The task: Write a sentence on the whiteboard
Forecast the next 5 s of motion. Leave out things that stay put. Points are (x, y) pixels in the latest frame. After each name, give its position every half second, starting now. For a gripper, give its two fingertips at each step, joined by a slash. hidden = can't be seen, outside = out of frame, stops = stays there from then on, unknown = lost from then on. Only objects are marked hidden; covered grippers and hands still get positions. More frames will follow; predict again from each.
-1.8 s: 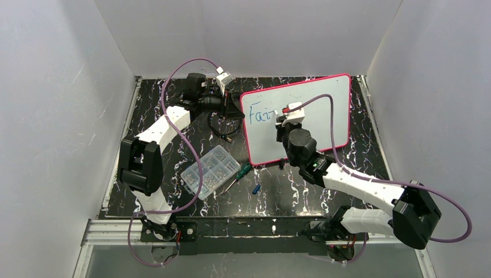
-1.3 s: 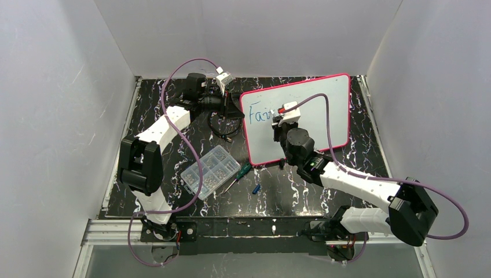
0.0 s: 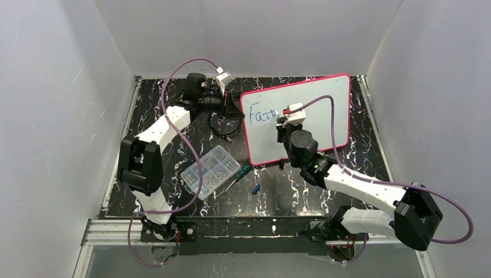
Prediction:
white marker pen: (280, 120) (281, 113) (283, 120) (284, 124) (283, 122) (284, 119) (287, 122) (290, 128) (295, 124) (298, 120) (300, 117)
robot's right gripper: (280, 117)/(281, 117) (281, 109)/(282, 109) (283, 118)/(284, 118) (284, 122)/(285, 122) (283, 118)/(284, 118) (286, 117)/(287, 117) (288, 119)/(289, 119) (290, 126)/(291, 126) (296, 120)/(297, 119) (299, 116)/(299, 116) (301, 114)/(302, 114)

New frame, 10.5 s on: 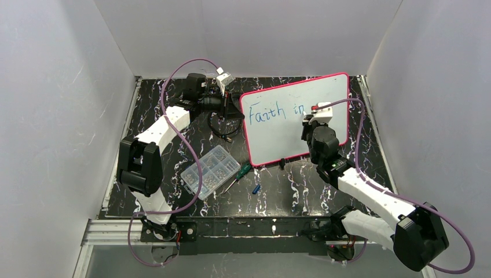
white marker pen: (307, 121) (314, 118) (317, 114) (316, 113) (316, 113) (316, 113) (317, 116) (318, 117) (317, 113) stops
robot's right gripper: (307, 118)/(308, 118) (315, 116)/(316, 116) (317, 111)/(318, 111) (317, 110)/(318, 110) (319, 113)/(320, 113) (317, 110)/(317, 110) (318, 113)/(319, 113) (319, 116)/(320, 116) (316, 109)/(317, 109) stops

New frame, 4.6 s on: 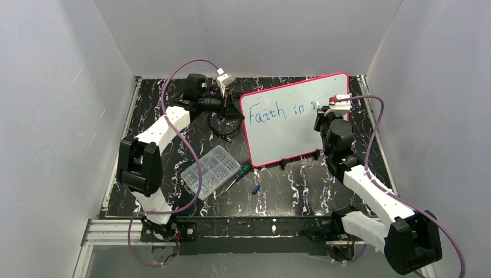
white marker pen: (320, 111) (319, 112) (317, 120) (316, 121) (323, 113) (324, 111) (322, 114) (324, 114) (326, 110) stops
robot's right gripper: (321, 108)/(321, 108) (319, 110)/(320, 110) (317, 118)/(317, 118) (316, 122)/(317, 122) (325, 109)/(325, 109) (324, 106)/(325, 106) (323, 112)/(324, 112) (325, 113)/(326, 113) (325, 107)/(325, 107) stops

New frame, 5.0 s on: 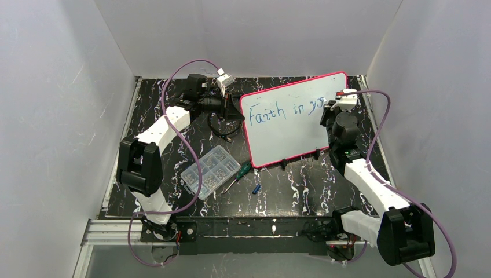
white marker pen: (327, 107) (328, 115) (328, 113) (328, 109) (330, 108) (331, 109) (332, 112) (333, 111) (334, 110) (336, 110) (338, 104)
robot's right gripper: (327, 104)/(328, 104) (328, 113)/(329, 113) (328, 111)/(329, 111) (330, 106)/(331, 107) (333, 105)/(334, 105) (332, 104)/(333, 104) (333, 113)/(334, 113) (335, 106)/(336, 106) (335, 109)/(336, 109) (337, 110)/(338, 111) (337, 102)/(338, 102)

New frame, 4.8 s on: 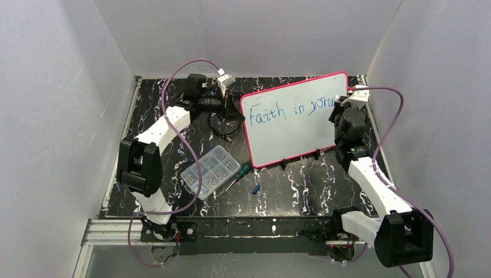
white marker pen: (338, 104) (338, 104) (338, 107) (339, 110) (339, 107) (341, 106) (339, 106) (336, 107) (317, 115) (298, 127) (278, 140)
robot's right gripper: (339, 102)/(340, 102) (339, 102)/(340, 102) (339, 107)/(340, 107) (339, 110)/(340, 110) (340, 105)/(341, 106) (343, 105)/(343, 106) (343, 105)/(344, 105) (342, 102)/(342, 102) (305, 123)/(305, 123) (277, 134)/(278, 134) (275, 139)/(276, 139)

